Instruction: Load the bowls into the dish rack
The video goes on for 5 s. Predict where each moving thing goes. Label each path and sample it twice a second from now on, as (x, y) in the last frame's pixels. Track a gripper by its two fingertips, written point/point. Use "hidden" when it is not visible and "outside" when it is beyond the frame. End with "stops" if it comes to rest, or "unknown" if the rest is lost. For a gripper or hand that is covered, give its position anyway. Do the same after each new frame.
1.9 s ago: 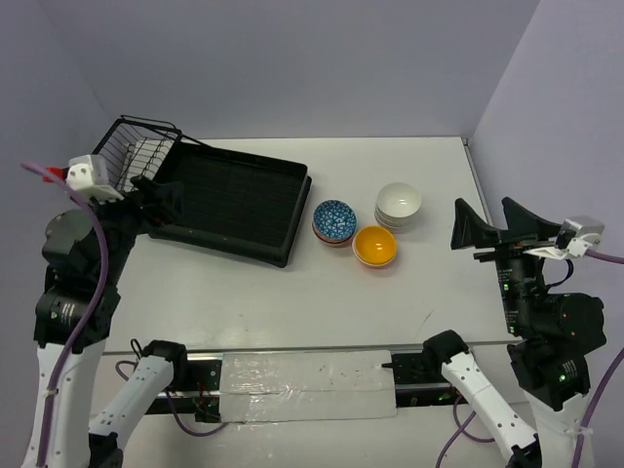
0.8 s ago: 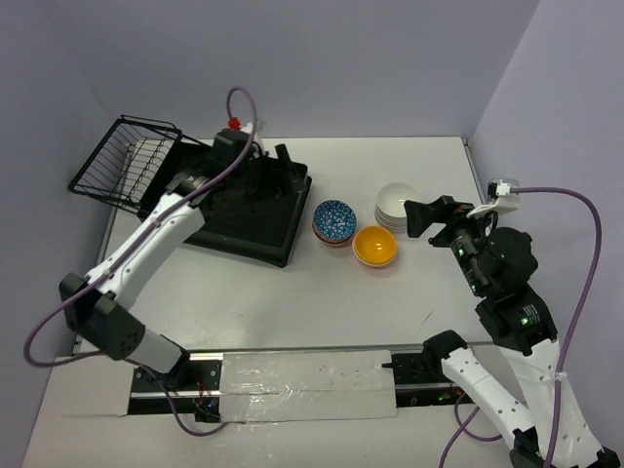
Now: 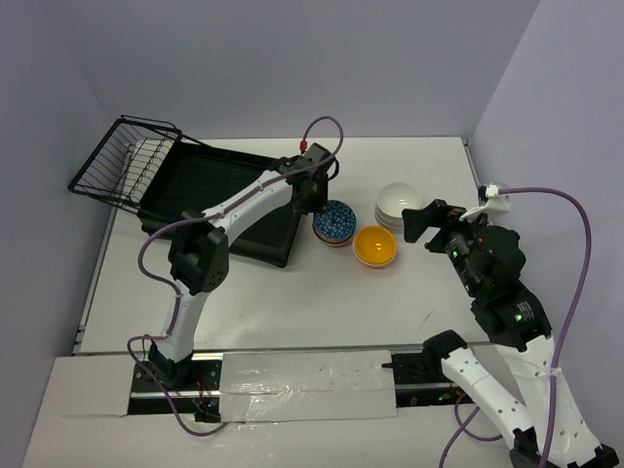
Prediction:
blue patterned bowl: (334, 220) (334, 220) (334, 221) (335, 219) (332, 206) (323, 193) (286, 169) hidden (264, 159) (303, 265) (316, 290)
robot's left gripper: (308, 212)/(321, 212) (311, 212)/(317, 213) (311, 213)/(317, 213) (315, 215)/(316, 215) (314, 196)/(315, 196) (308, 196)/(309, 196) (264, 137)/(265, 137) (220, 121)/(220, 121) (242, 139)/(243, 139) (290, 250)/(290, 250) (300, 275)/(300, 275)
robot's right gripper: (404, 210)/(438, 215) (406, 210)/(441, 217) (408, 212)/(442, 218) (408, 213)/(442, 220) (408, 214)/(443, 220) (410, 215)/(444, 220) (407, 221)/(441, 222) (400, 220)/(433, 220) (388, 216)/(422, 213) (380, 232)/(412, 228) (382, 240)/(413, 237)

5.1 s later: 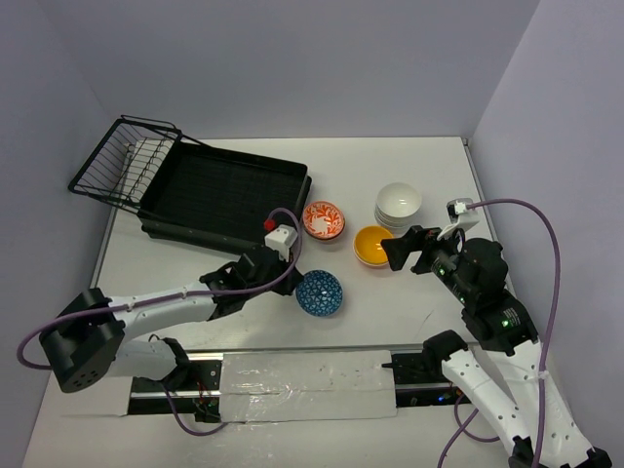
blue patterned bowl: (319, 293) (320, 291) (320, 291) (320, 291) (320, 291) (320, 291) (321, 287) (324, 224) (276, 153) (241, 131) (231, 136)
robot's left gripper: (301, 276)/(302, 276) (300, 275)/(305, 277) (300, 251)/(326, 259) (328, 284)/(354, 294) (335, 293)/(352, 299) (338, 296)/(345, 299) (339, 294)/(339, 294) (353, 239)/(353, 239) (285, 129)/(285, 129) (238, 118)/(238, 118) (230, 129)/(230, 129)
robot's right gripper: (382, 240)/(413, 237) (384, 240)/(415, 237) (386, 240)/(419, 238) (399, 242)/(433, 247) (403, 243)/(436, 251) (404, 244)/(437, 252) (403, 245)/(436, 252) (407, 237)/(442, 243) (412, 230)/(447, 235) (418, 224)/(455, 232) (418, 223)/(455, 231)

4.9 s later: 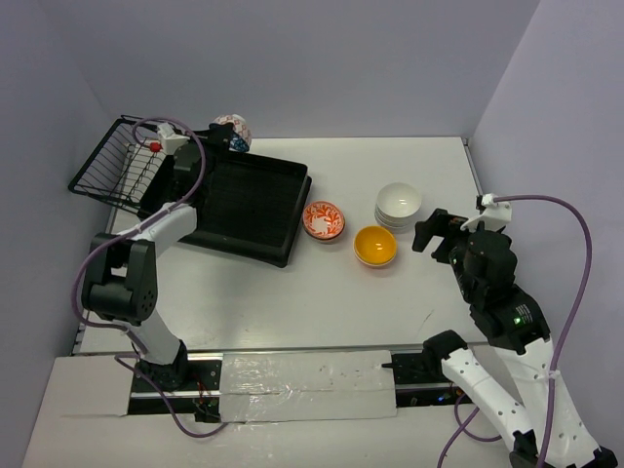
blue patterned bowl: (231, 133) (232, 148) (232, 154) (233, 156) (233, 165) stops
robot's left gripper: (230, 123)/(230, 123) (230, 139)/(230, 139) (234, 146)/(234, 146) (234, 147)/(234, 147) (234, 157)/(234, 157) (233, 161)/(234, 151) (236, 146)/(253, 124) (310, 187)/(336, 207) (311, 224)/(322, 248) (316, 222)/(323, 242) (319, 231)/(324, 243)
robot's right gripper: (418, 223)/(455, 231) (417, 222)/(454, 230) (416, 223)/(454, 230) (415, 223)/(453, 230) (415, 224)/(453, 230) (415, 224)/(453, 230) (417, 225)/(455, 231) (412, 228)/(449, 232) (408, 229)/(444, 232) stops

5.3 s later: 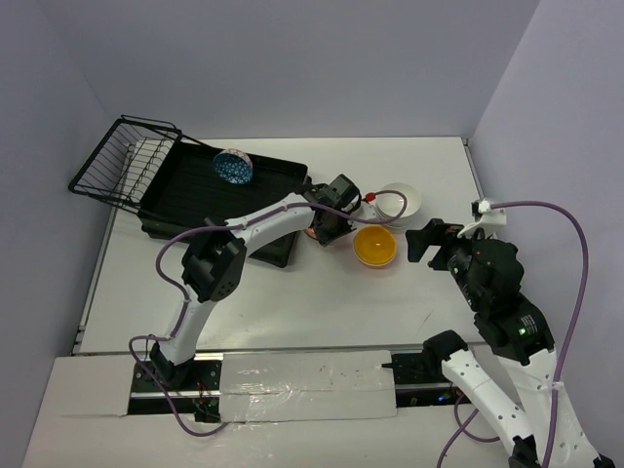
orange and white patterned bowl: (324, 221) (329, 225) (334, 227) (334, 228) (333, 228) (333, 228) (332, 227) (333, 214) (267, 160) (228, 160) (223, 167)
robot's left gripper: (327, 239)/(329, 243) (343, 239)/(345, 241) (350, 237)/(353, 238) (340, 230)/(356, 239) (337, 239)/(346, 249) (341, 238)/(348, 245) (345, 240)/(346, 241) (347, 231)/(348, 232) (282, 135)/(283, 135) (230, 160)/(230, 159) (222, 155)/(222, 155)

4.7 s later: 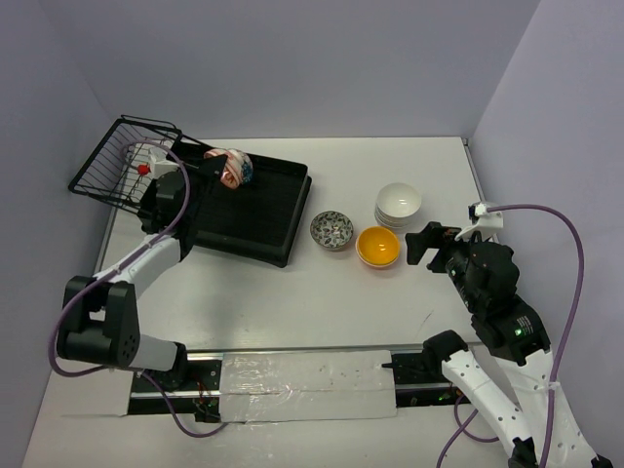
orange and white patterned bowl: (223, 169) (223, 167) (225, 174) (226, 180) stops
black and white floral bowl: (331, 230) (331, 230) (331, 230) (331, 230) (331, 230) (331, 230) (331, 230) (331, 230) (332, 230) (331, 227) (317, 199)
robot's left gripper: (224, 156)/(225, 156) (221, 156)/(221, 155) (224, 165)/(224, 164) (226, 169)/(226, 168) (225, 180)/(224, 170) (216, 176)/(218, 157) (288, 160)/(316, 158) (336, 235)/(352, 250) (336, 240)/(345, 252) (339, 245)/(340, 246) (339, 211)/(340, 212)

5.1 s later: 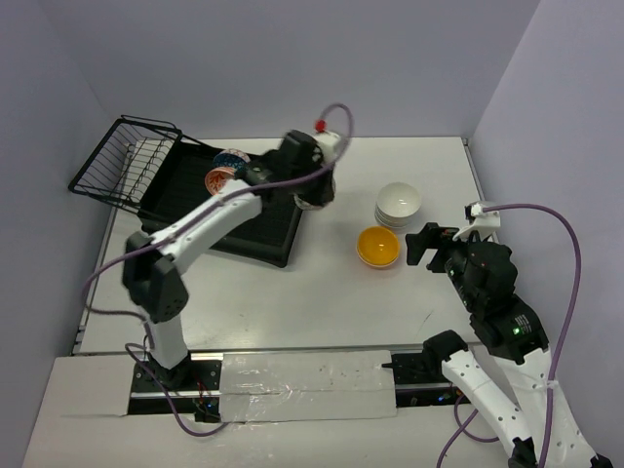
black and white floral bowl: (312, 191) (260, 194) (222, 194) (217, 195) (215, 196) (217, 197) (218, 198) (218, 203) stops
robot's left gripper: (332, 197)/(333, 197) (260, 182)/(261, 182) (222, 183)/(222, 183) (216, 183)/(216, 183) (216, 185)/(216, 184) (219, 186)/(219, 185) (219, 185)/(219, 185) (217, 193)/(218, 183) (208, 199)/(211, 176) (194, 181)/(220, 161) (224, 194)/(257, 191)
robot's right gripper: (407, 235)/(443, 236) (403, 234)/(438, 235) (398, 235)/(434, 235) (393, 235)/(429, 234) (388, 235)/(423, 233) (388, 235)/(423, 233) (389, 235)/(424, 233) (390, 235)/(425, 233) (394, 230)/(430, 229) (400, 228)/(435, 237) (402, 217)/(435, 231)

